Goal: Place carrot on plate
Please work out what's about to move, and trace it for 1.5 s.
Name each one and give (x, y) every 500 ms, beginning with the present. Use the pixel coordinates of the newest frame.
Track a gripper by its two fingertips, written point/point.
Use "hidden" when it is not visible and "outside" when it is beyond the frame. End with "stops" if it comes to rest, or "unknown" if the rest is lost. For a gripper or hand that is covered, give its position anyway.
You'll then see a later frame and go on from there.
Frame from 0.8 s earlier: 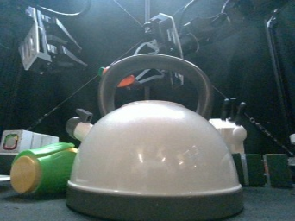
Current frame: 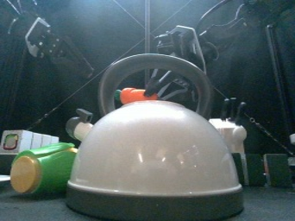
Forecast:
left gripper: (93, 71)/(90, 77) (83, 96)/(80, 99) (80, 96)/(77, 99) (77, 96)/(74, 99)
right gripper: (146, 95)/(151, 100) (135, 125)/(140, 129) (134, 133)/(139, 138) (133, 142)/(139, 146)

